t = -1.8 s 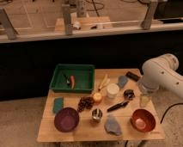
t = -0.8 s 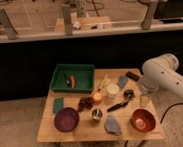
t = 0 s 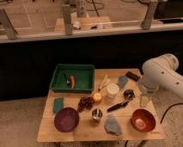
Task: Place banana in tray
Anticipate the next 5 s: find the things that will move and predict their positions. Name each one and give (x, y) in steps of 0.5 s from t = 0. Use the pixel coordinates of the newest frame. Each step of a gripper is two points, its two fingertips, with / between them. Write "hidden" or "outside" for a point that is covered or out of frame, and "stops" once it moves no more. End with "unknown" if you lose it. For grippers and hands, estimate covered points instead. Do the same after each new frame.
robot's right gripper: (142, 106)/(136, 85) (142, 106)/(136, 85) (136, 100)/(129, 80) (124, 91)/(114, 73) (124, 91)/(114, 73) (121, 86)/(110, 71) (120, 81)/(106, 69) (120, 81)/(106, 69) (119, 79)/(105, 69) (119, 79)/(103, 71) (118, 79)/(103, 73)

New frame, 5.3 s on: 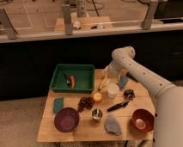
yellow banana: (104, 82) (104, 82) (104, 82) (104, 82) (104, 82) (104, 83) (105, 83) (106, 82) (105, 78) (101, 76) (90, 74)
robot's right gripper: (117, 81)/(101, 74) (116, 83)/(101, 75) (114, 85)/(100, 77) (115, 86)/(101, 78) (114, 86)/(100, 79) (114, 87)/(101, 79) (111, 86)/(104, 83) (108, 83)/(107, 82) (109, 77)/(108, 76) (99, 76)/(99, 75) (90, 74)/(89, 74)

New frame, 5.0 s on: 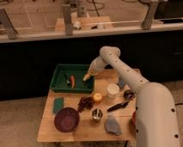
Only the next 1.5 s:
yellow banana: (90, 74) (87, 75) (86, 76) (84, 80)
robot's right gripper: (90, 74)/(89, 74) (88, 75)/(82, 72) (92, 78)/(77, 71) (92, 78)/(78, 71)

